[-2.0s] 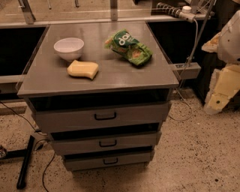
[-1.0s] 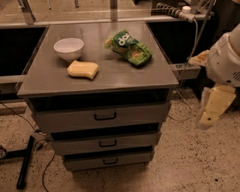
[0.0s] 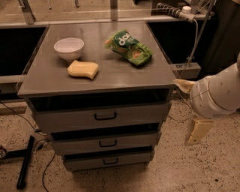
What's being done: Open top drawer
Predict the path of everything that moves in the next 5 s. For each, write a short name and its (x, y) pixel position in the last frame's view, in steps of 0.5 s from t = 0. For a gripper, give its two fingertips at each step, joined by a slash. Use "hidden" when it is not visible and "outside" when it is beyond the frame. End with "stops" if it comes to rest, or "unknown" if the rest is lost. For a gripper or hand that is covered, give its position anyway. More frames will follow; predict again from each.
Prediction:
robot gripper: (174, 81)/(189, 144) (171, 84)/(185, 145) (167, 89)/(179, 145) (162, 94)/(171, 145) (158, 96)/(164, 144) (154, 96)/(158, 142) (149, 94)/(150, 136) (144, 92)/(146, 133) (141, 93)/(142, 130) (140, 96)/(141, 127) (140, 100)/(140, 124)

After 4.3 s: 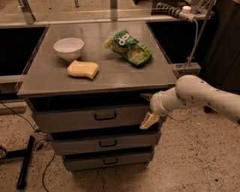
gray top drawer with black handle: (102, 112) (102, 113) (102, 115) (102, 116) (102, 118) (102, 117) (102, 118) (102, 119) (102, 122) stops
robot gripper: (140, 95)/(141, 128) (140, 99)/(140, 125) (140, 103)/(140, 122) (140, 106)/(140, 121) (140, 108)/(140, 123) (140, 107)/(140, 123) (141, 108)/(140, 123) (140, 110)/(140, 125) (140, 116)/(141, 129) (140, 116)/(141, 129) (141, 118)/(142, 132)

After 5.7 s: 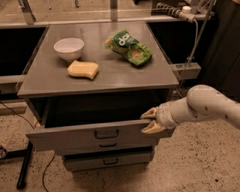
gray top drawer with black handle: (102, 124) (102, 125) (102, 127) (102, 129) (102, 132) (102, 135) stops
robot gripper: (141, 118)/(142, 131) (146, 116)/(149, 152) (152, 119)/(155, 156) (156, 125)/(158, 151) (155, 129)/(155, 143) (155, 134)/(156, 146) (156, 136)/(156, 147) (156, 136)/(156, 147) (155, 131)/(157, 160) (153, 128)/(159, 167) (153, 132)/(157, 162)

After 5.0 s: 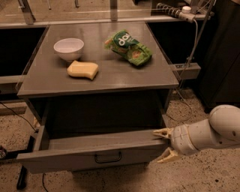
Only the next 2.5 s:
gray top drawer with black handle: (102, 136) (102, 142) (102, 147) stops
robot gripper: (153, 132)/(157, 162) (154, 145)/(157, 160) (159, 155)/(161, 168) (160, 155)/(161, 168) (161, 152)/(163, 171) (162, 148)/(165, 175)

